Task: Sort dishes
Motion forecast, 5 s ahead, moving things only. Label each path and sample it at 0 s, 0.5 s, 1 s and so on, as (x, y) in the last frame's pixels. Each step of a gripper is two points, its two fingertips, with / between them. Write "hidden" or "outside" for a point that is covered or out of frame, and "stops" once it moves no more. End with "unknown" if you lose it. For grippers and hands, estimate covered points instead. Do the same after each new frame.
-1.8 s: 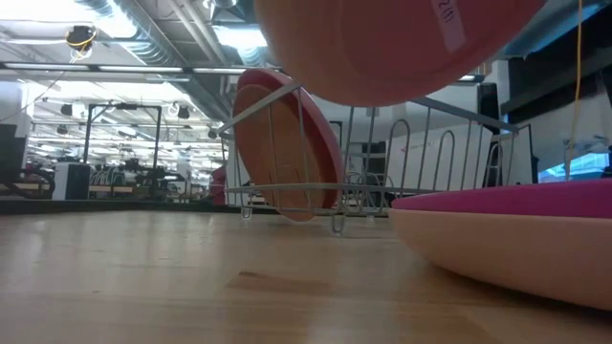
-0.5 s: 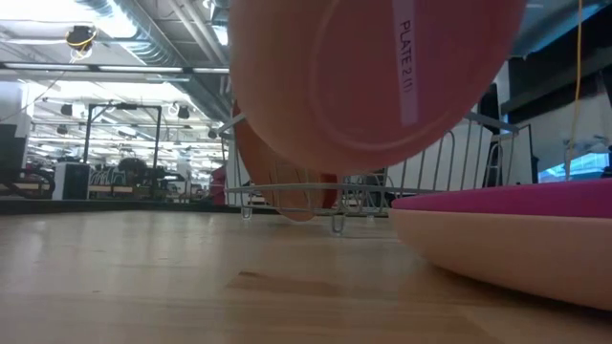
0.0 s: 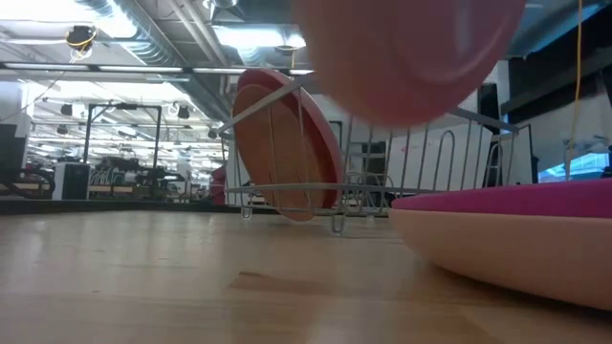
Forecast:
light pink plate: (407, 8) (422, 0) (390, 34) (338, 68) (340, 84) (341, 91) (342, 97) (341, 102) stops
robot's left gripper: outside outside outside outside (342, 19)/(342, 19) (343, 33)/(343, 33) (346, 28)/(346, 28) (347, 35)/(347, 35) (347, 36)/(347, 36) (351, 35)/(351, 35) (346, 35)/(346, 35)
robot's right gripper: outside outside outside outside outside (505, 13)/(498, 9) (505, 39)/(497, 32) stops

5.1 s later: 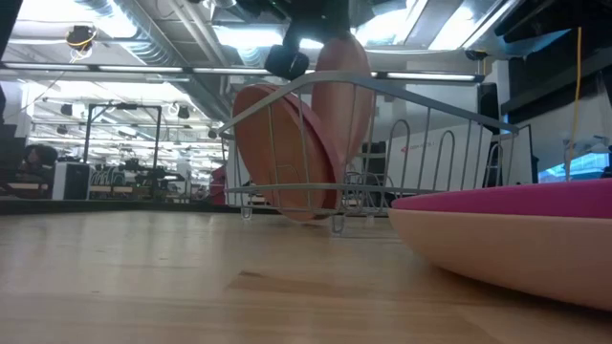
light pink plate: (342, 102) (342, 111) (342, 113) (344, 113) (348, 112) (353, 111) (357, 110) (353, 112) (352, 113) (352, 113) (341, 108)
robot's left gripper: (346, 35)/(346, 35) (346, 44)/(346, 44) (346, 48)/(346, 48) (349, 43)/(350, 41) (351, 44)/(355, 37) (352, 42)/(357, 30) (345, 43)/(349, 33) (339, 49)/(341, 44) (338, 49)/(341, 44) (339, 48)/(342, 42) (341, 40)/(344, 34)
robot's right gripper: (504, 38)/(496, 32) (504, 38)/(496, 32) (504, 39)/(496, 32) (511, 43)/(500, 37) (510, 24)/(494, 23) (427, 78)/(421, 73) (399, 78)/(393, 75) (399, 76)/(393, 74) outside (357, 44)/(359, 41) (354, 53)/(356, 49)

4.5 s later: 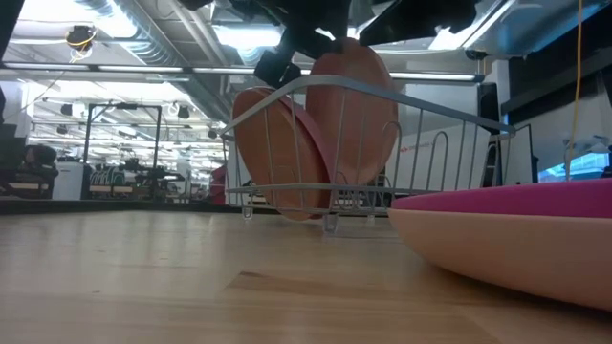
light pink plate: (352, 113) (341, 108) (330, 102) (338, 110) (411, 172) hidden hidden hidden hidden hidden hidden
robot's left gripper: (339, 48)/(342, 42) (341, 40)/(344, 34) (344, 29)/(347, 22) (345, 34)/(347, 31) (368, 32)/(368, 31) (408, 21)/(419, 9) (390, 67)/(402, 61) outside (217, 27)/(219, 15) (203, 49)/(202, 33) (201, 46)/(200, 29)
robot's right gripper: (357, 44)/(359, 41) (354, 53)/(356, 49) (355, 55)/(356, 52) (364, 55)/(366, 51) (390, 48)/(391, 43) (445, 4)/(444, 6) outside/(471, 2) outside (510, 28)/(505, 40) (501, 82)/(498, 89) (514, 33)/(521, 41)

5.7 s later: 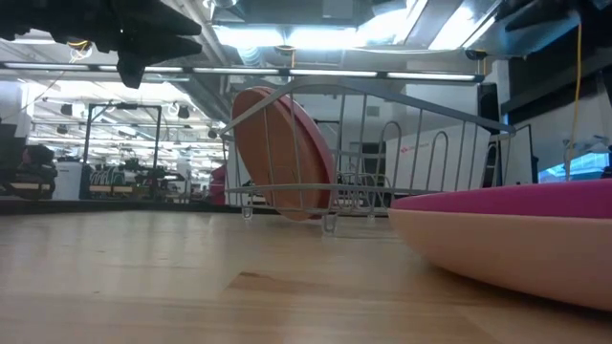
light pink plate: hidden hidden hidden hidden hidden hidden hidden hidden hidden (447, 143) (429, 111)
robot's left gripper: (201, 47)/(200, 31) (201, 47)/(200, 31) (201, 48)/(200, 33) (200, 56)/(200, 41) (200, 61)/(199, 47) (199, 63)/(198, 49) (199, 64)/(198, 50) (197, 70)/(197, 56) (197, 72)/(196, 59) (198, 70)/(196, 59) (203, 72)/(204, 64)
robot's right gripper: (495, 20)/(506, 29) (458, 80)/(471, 82) (464, 124)/(477, 128) (463, 165)/(477, 165) (469, 191)/(483, 191) (471, 210)/(485, 209) (477, 218)/(485, 217) (481, 210)/(483, 209) (470, 175)/(472, 175) (481, 137)/(482, 136) (469, 87)/(470, 87)

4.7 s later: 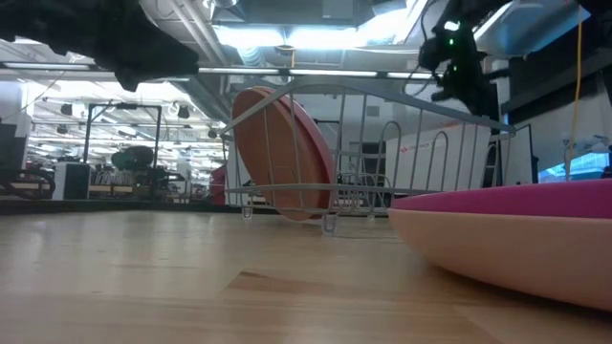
light pink plate: (447, 143) (417, 90) (361, 54) (337, 58) (313, 62) (300, 64) (301, 63) (301, 64) (298, 67) (291, 71) (282, 75)
robot's left gripper: (198, 68)/(198, 59) (206, 67)/(208, 58) (216, 31)/(219, 19) outside (247, 44)/(247, 44) outside outside (265, 40)/(268, 39) (266, 42)/(266, 42) stops
robot's right gripper: (480, 119)/(482, 119) (452, 71)/(452, 71) (402, 41)/(402, 41) (366, 32)/(366, 32) (348, 43)/(348, 43) (349, 40)/(349, 40) (349, 39)/(350, 39) (349, 39)/(350, 39) (348, 40)/(349, 40) (340, 41)/(341, 41) (328, 41)/(339, 41)

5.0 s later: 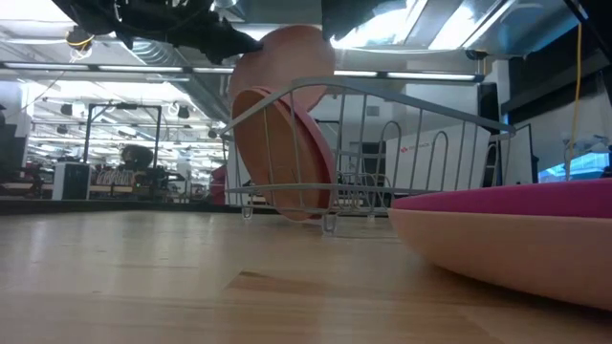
light pink plate: (282, 75) (299, 86) (316, 98) (333, 110) (335, 108) (337, 108) (338, 106) (336, 111) (332, 112) (335, 116) (333, 124)
robot's left gripper: (264, 45)/(264, 45) (275, 34)/(275, 34) (307, 49)/(307, 49) (322, 61)/(322, 61) (324, 55)/(324, 55) (326, 63)/(326, 63) (328, 57)/(328, 57) (329, 67)/(329, 67) (325, 73)/(325, 74) (310, 72)/(309, 73) (297, 86)/(296, 87)
robot's right gripper: (328, 41)/(339, 41) (336, 21)/(346, 21) outside outside outside outside outside outside outside stops

